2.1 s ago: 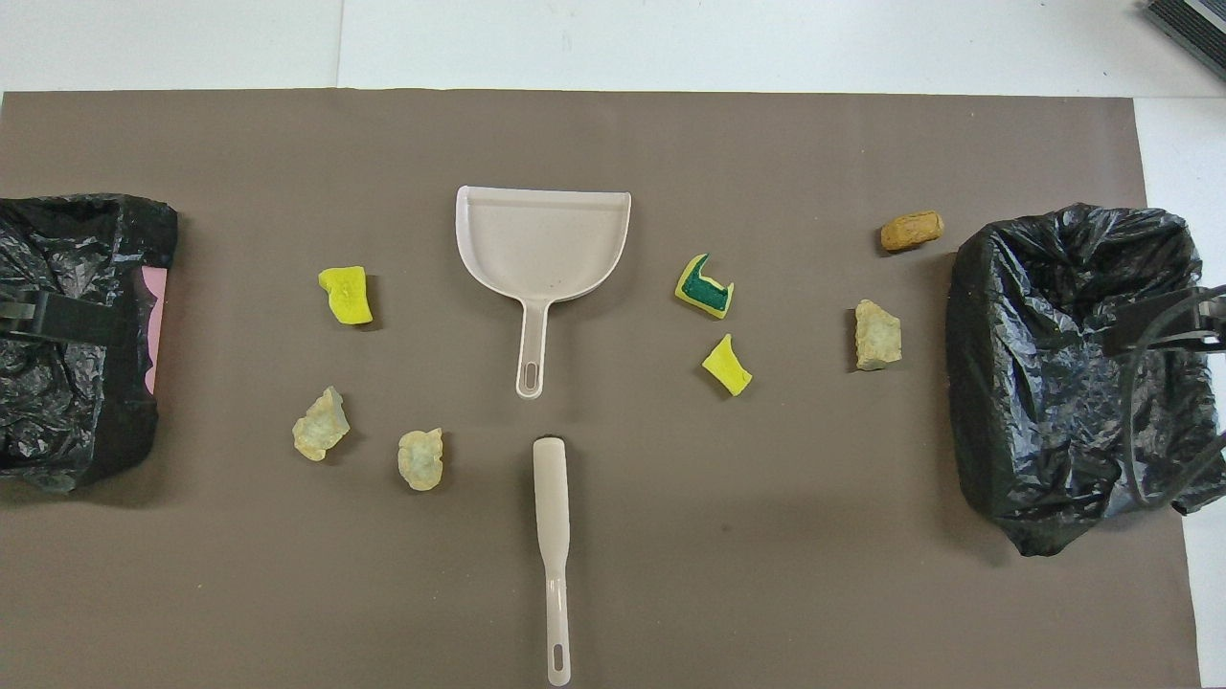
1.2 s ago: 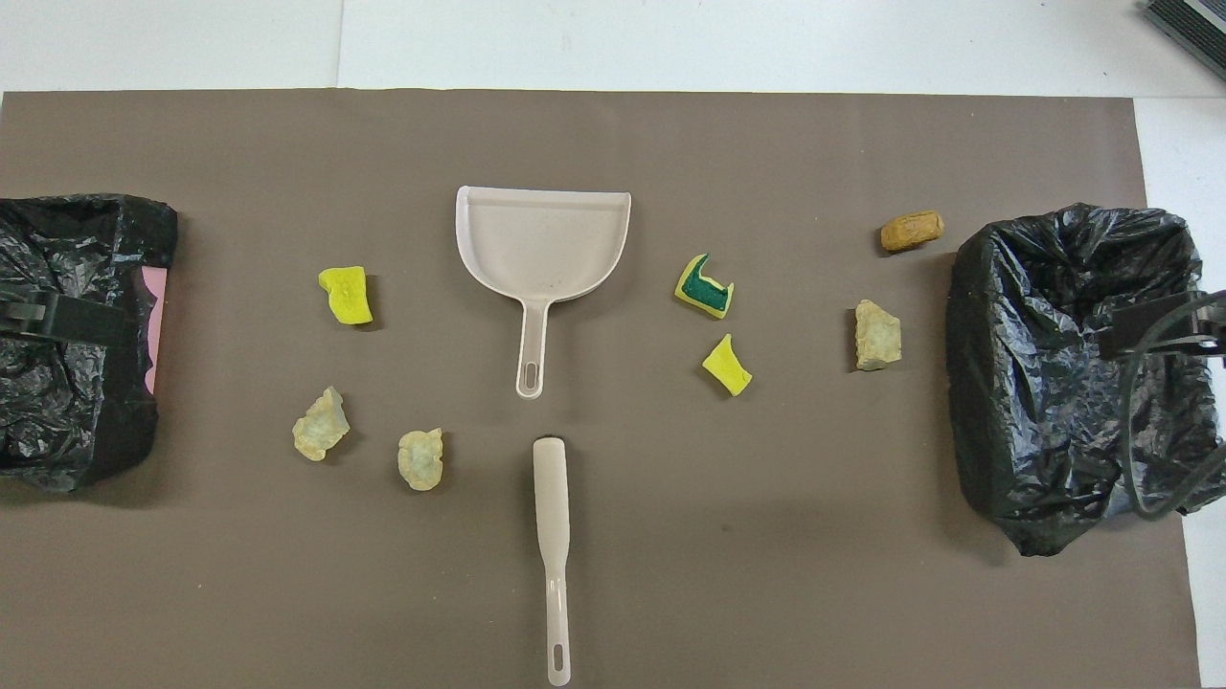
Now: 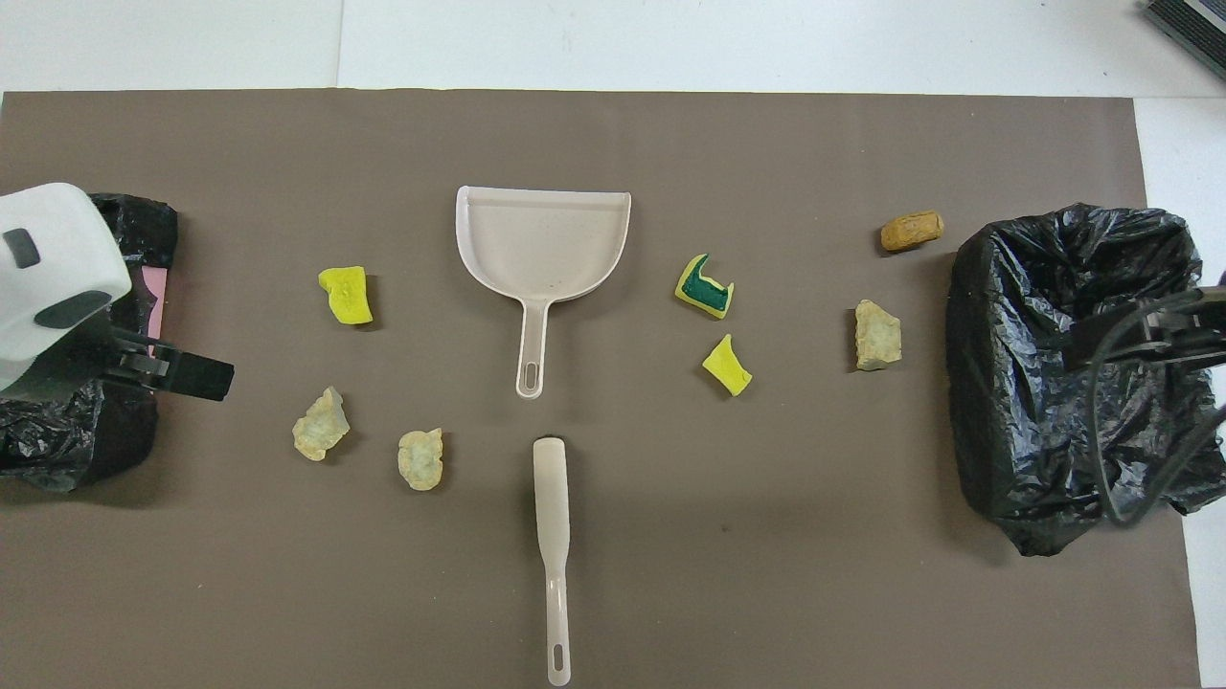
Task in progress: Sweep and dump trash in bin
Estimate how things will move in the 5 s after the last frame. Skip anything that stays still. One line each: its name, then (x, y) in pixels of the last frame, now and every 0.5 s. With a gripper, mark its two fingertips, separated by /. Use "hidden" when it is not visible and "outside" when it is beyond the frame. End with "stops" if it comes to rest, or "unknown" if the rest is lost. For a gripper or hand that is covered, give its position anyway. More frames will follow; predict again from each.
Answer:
beige dustpan: (542, 268) (542, 268) (542, 268) (542, 268) (542, 268) (542, 268) (556, 245) (578, 205) (601, 211) (597, 300) (595, 406)
beige hand brush: (554, 551) (554, 551) (554, 551) (554, 551) (554, 551) (554, 551) (538, 539) (511, 518) (387, 481) (294, 465) (272, 476)
robot's left gripper: (217, 378)/(110, 353) (343, 454)/(241, 430) (502, 562)/(408, 545) (581, 619)/(499, 604) (591, 627)/(517, 615) (583, 624)/(531, 617) (568, 622)/(546, 620) (534, 592)/(511, 592) (393, 548)/(367, 552) (307, 520)/(281, 528) (299, 540)/(275, 549)
robot's right gripper: (1189, 357)/(1075, 359) (1032, 292)/(932, 302) (819, 303)/(731, 309) (680, 329)/(599, 327) (583, 347)/(509, 339) (559, 358)/(513, 355) (552, 355)/(529, 354) (580, 309)/(555, 306) (673, 303)/(646, 310) (708, 364)/(689, 383) (729, 404)/(727, 431)

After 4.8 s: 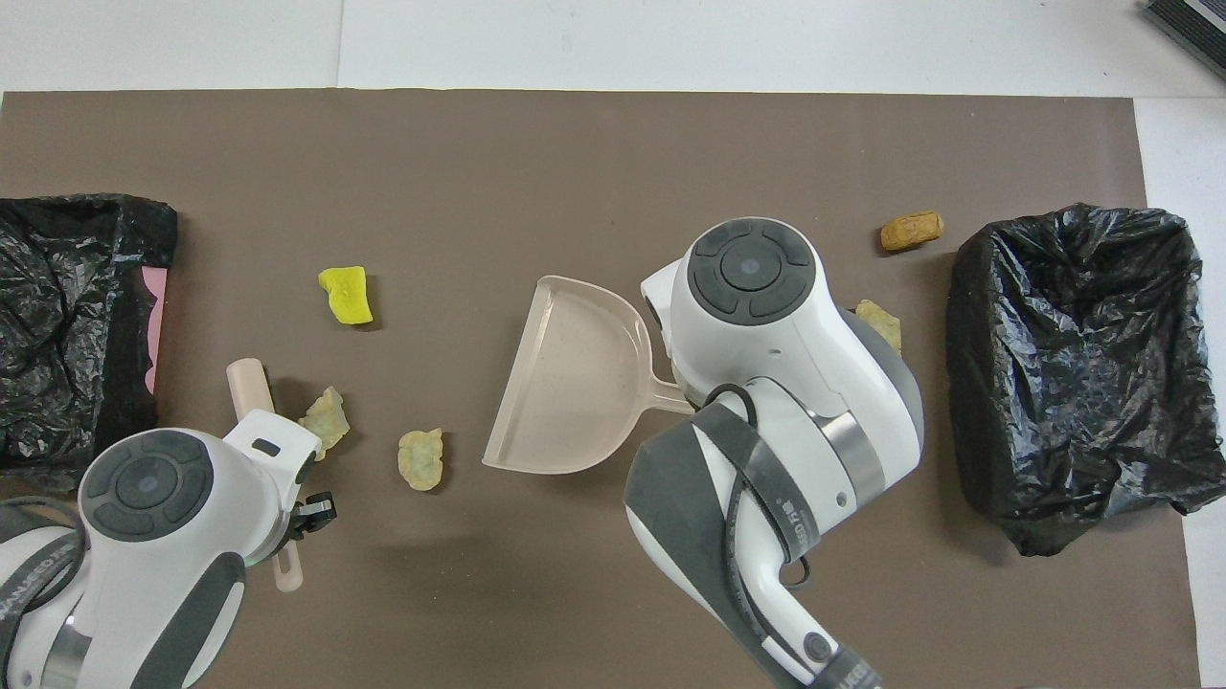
beige dustpan: (588, 379) (603, 438) (598, 433) (593, 428) (588, 419) (586, 403) (590, 389) stops
beige hand brush: (266, 467) (282, 486) (337, 486) (394, 487) (471, 494) (513, 469) (398, 353) (270, 305) (273, 306) (327, 340) (371, 370)
yellow sponge piece: (347, 295) (347, 295) (347, 295) (347, 295) (347, 295) (347, 295) (347, 295) (347, 295) (347, 295) (392, 329) (431, 360)
croissant piece: (320, 425) (324, 424) (376, 415) (430, 406) (507, 407) (572, 392) (588, 377) stops
croissant piece: (420, 459) (420, 459) (428, 460) (439, 462) (504, 470) (562, 453) (575, 439) stops
robot's left gripper: (293, 526)/(268, 535) (311, 546)/(287, 554) (381, 546)/(358, 550) (407, 552)/(384, 554) (495, 568)/(473, 569) (531, 546)/(509, 545) (402, 424)/(379, 426) (250, 366)/(228, 364) (255, 370)/(234, 366) (308, 404)/(289, 398) (347, 438)/(329, 429)
robot's right gripper: (718, 393)/(711, 418) (716, 415)/(717, 441) (707, 412)/(707, 438) (698, 411)/(697, 436) (691, 405)/(690, 429) (690, 394)/(688, 419) (700, 383)/(698, 407) stops

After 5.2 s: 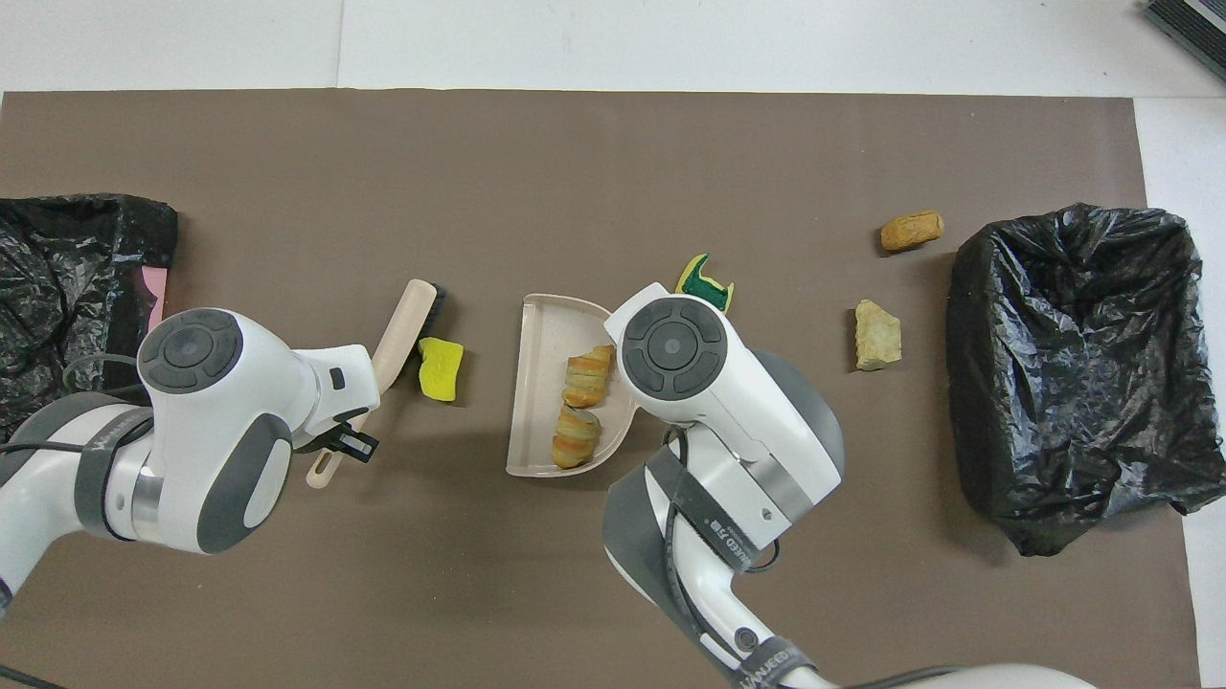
beige dustpan: (592, 389) (599, 389) (598, 389) (598, 385) (601, 368) (632, 351) (702, 319) (805, 290) (935, 275) (1092, 313) (1182, 334)
beige hand brush: (379, 377) (413, 388) (491, 421) (519, 440) (462, 428) (462, 446) (491, 509) (544, 577) (552, 597) stops
yellow sponge piece: (441, 369) (458, 387) (543, 410) (561, 413) (528, 401) (561, 388) (631, 359) (733, 334) (858, 319) (1014, 358) (1113, 379)
croissant piece: (588, 377) (595, 379) (595, 378) (599, 367) (600, 350) (627, 334) (693, 302) (795, 274) (919, 258) (1072, 294) (1172, 313)
croissant piece: (575, 436) (582, 438) (582, 438) (590, 434) (591, 418) (622, 404) (693, 376) (794, 350) (917, 336) (1075, 370) (1175, 389)
robot's left gripper: (352, 441)/(333, 433) (387, 453)/(369, 444) (486, 493)/(466, 487) (527, 510)/(506, 507) (472, 498)/(449, 499) (464, 499)/(441, 501) (495, 566)/(472, 568) (564, 658)/(542, 660) (571, 672)/(548, 675) (578, 669)/(536, 673) (592, 625)/(516, 630)
robot's right gripper: (701, 382)/(698, 406) (709, 384)/(706, 408) (706, 384)/(703, 409) (707, 380)/(704, 404) (708, 363)/(706, 386) (740, 335)/(740, 359) (823, 302)/(824, 327) (936, 270)/(937, 297) (1077, 258)/(1078, 286) outside outside

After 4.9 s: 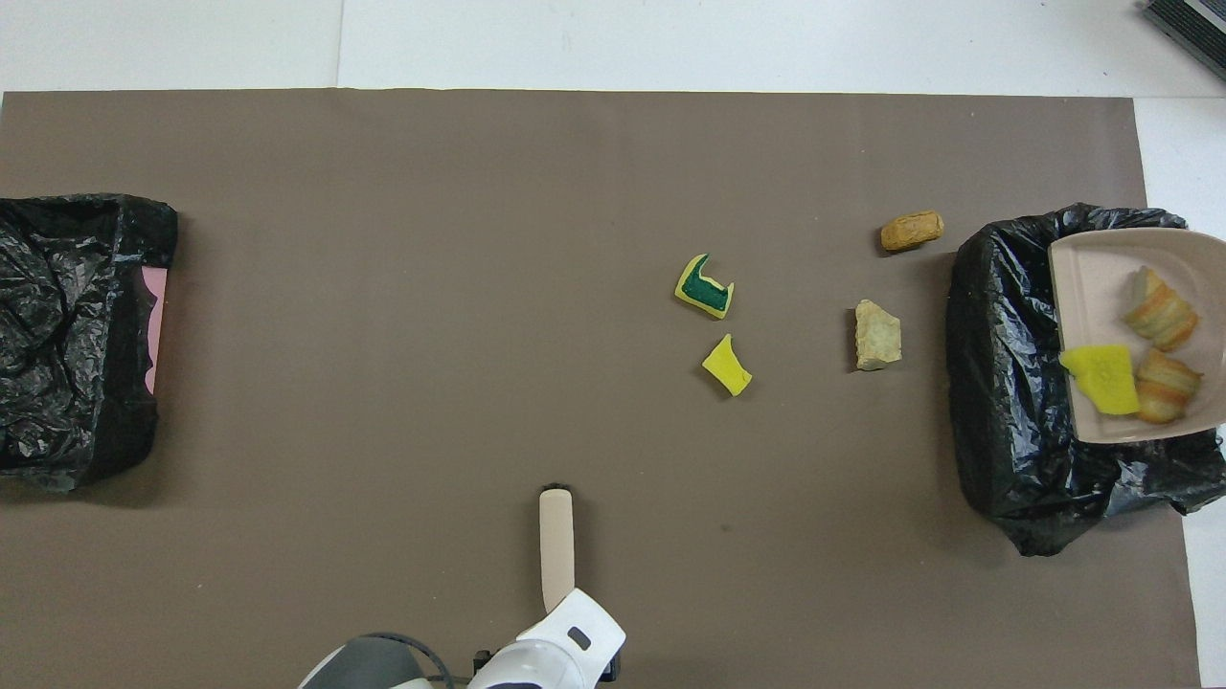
beige dustpan: (1170, 331) (1211, 341) (1217, 353) (1213, 355) (1135, 327) (966, 299) (804, 274) (689, 258) (609, 261) (587, 277) (588, 280)
yellow sponge piece: (1101, 377) (1137, 385) (1094, 395) (1061, 402) (1061, 402) (1061, 402) hidden hidden (1061, 402) stops
croissant piece: (1161, 310) (1192, 320) (1119, 320) (1061, 320) (1061, 320) (1061, 320) hidden hidden (1061, 320) stops
croissant piece: (1165, 387) (1196, 394) (1131, 395) (1080, 396) (1080, 396) (1080, 396) hidden hidden (1080, 396) stops
robot's left gripper: (592, 652)/(516, 656) (560, 533)/(479, 532) (432, 423)/(338, 408) (249, 375)/(136, 353) (158, 343)/(37, 321) (155, 336)/(35, 313) (152, 326)/(29, 301) stops
robot's right gripper: outside outside outside outside outside (1122, 291)/(1119, 321) (936, 324)/(923, 347) (775, 343)/(754, 358) (638, 370)/(613, 374) (596, 371)/(572, 370) (614, 367)/(544, 368)

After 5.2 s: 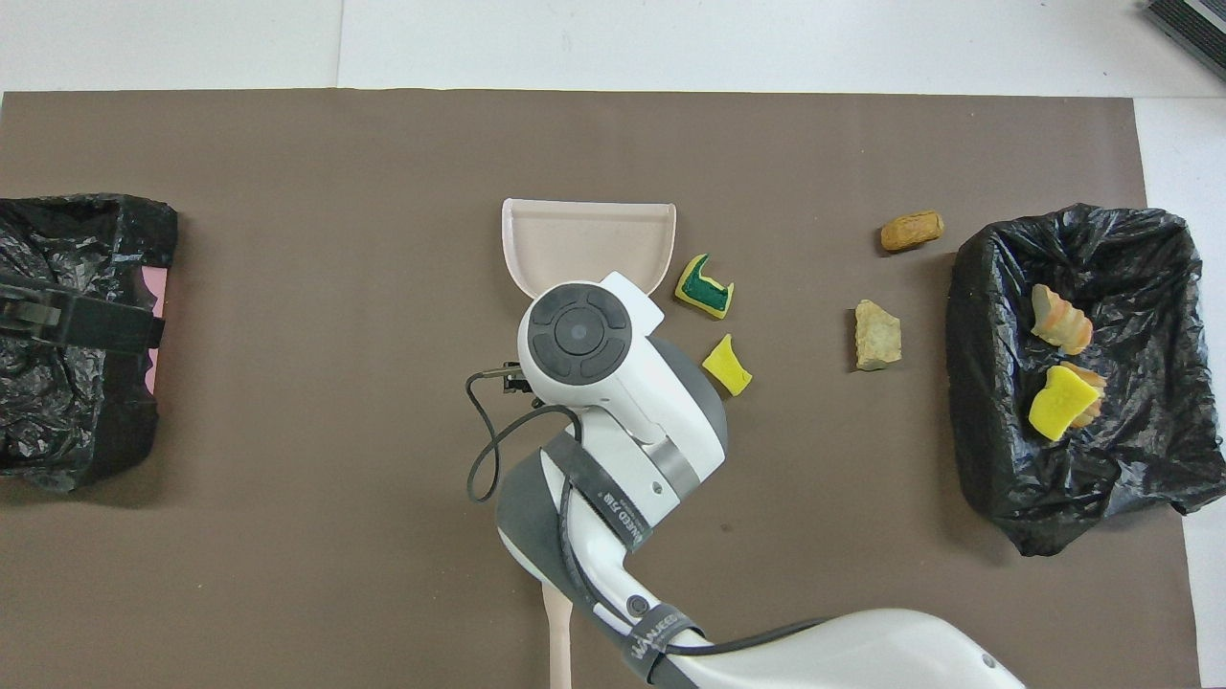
beige hand brush: (557, 599) (557, 599) (557, 599) (557, 599) (557, 599) (569, 588) (599, 559) (726, 499) (858, 395) (939, 311) (976, 273)
robot's left gripper: (146, 330)/(23, 306) (146, 330)/(23, 306) (146, 332)/(23, 307) (143, 368)/(21, 344) (203, 338)/(86, 316) (415, 293)/(317, 281) (581, 303)/(500, 300) (609, 347)/(537, 344) (603, 354)/(547, 352) (602, 363)/(557, 361) (583, 345)/(559, 343)
robot's right gripper: (609, 378)/(536, 381) (597, 478)/(519, 488) (605, 603)/(530, 612) (606, 630)/(543, 637) (589, 649)/(536, 655) (564, 655)/(544, 656) (600, 616)/(578, 614) (735, 552)/(714, 549) (863, 445)/(841, 443) (969, 342)/(945, 345) (983, 303)/(960, 307)

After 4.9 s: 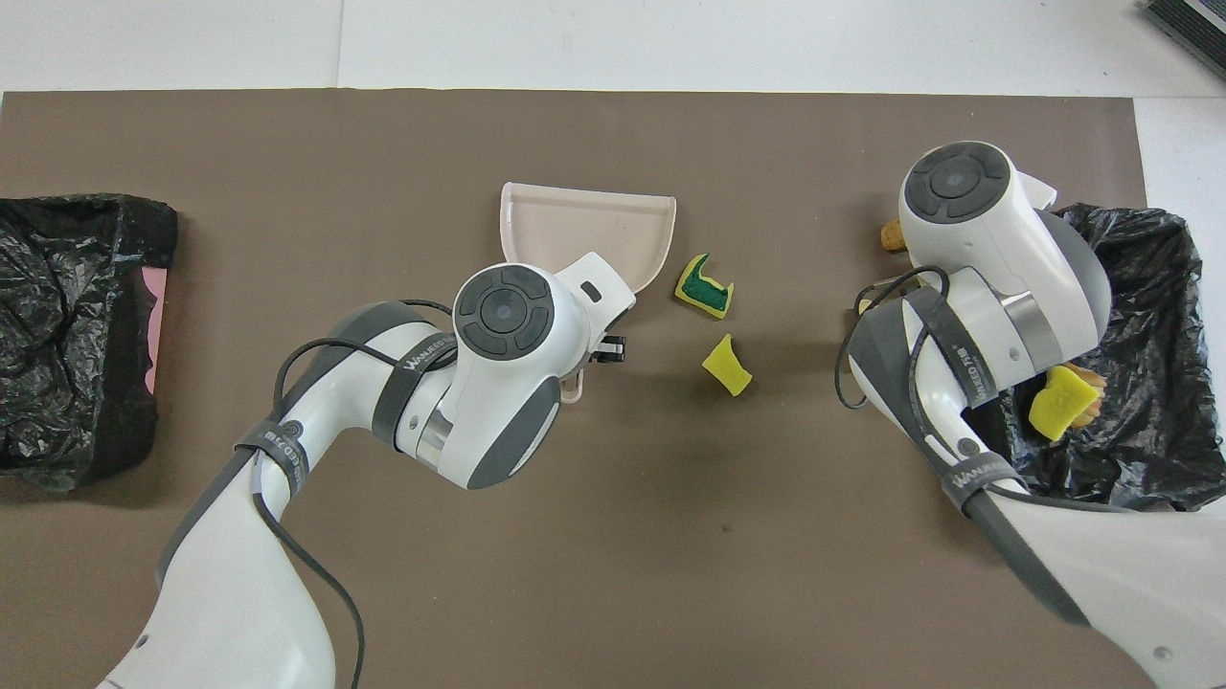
beige dustpan: (584, 268) (561, 247) (527, 256) (500, 273) (486, 299) (494, 321) (498, 335) (499, 347) (496, 354) stops
beige hand brush: (979, 274) (954, 270) hidden (848, 299) (891, 270) hidden hidden hidden (666, 357) (605, 382) (617, 377)
green and yellow sponge piece: (703, 289) (703, 289) (703, 289) (703, 289) (703, 289) (703, 289) (703, 289) (673, 308) (593, 354) (537, 382) (527, 390)
brown bread nugget: (912, 230) (912, 230) hidden (912, 230) hidden (882, 235) (802, 249) (707, 273) (599, 313) (535, 342) (523, 350)
robot's left gripper: (585, 347)/(562, 346) (543, 331)/(519, 326) (477, 350)/(454, 338) (409, 342)/(392, 325) (383, 344)/(374, 322) (385, 351)/(382, 328) (397, 365)/(395, 341) (392, 377)/(388, 354) (390, 393)/(385, 370) stops
robot's right gripper: (982, 304)/(960, 308) (968, 301)/(946, 306) (887, 332)/(868, 337) (841, 338)/(822, 344) (939, 309)/(918, 312) (967, 323)/(945, 323) (863, 338)/(843, 340) (796, 362)/(778, 369) (685, 396)/(668, 402) (606, 435)/(587, 440) (708, 413)/(688, 417)

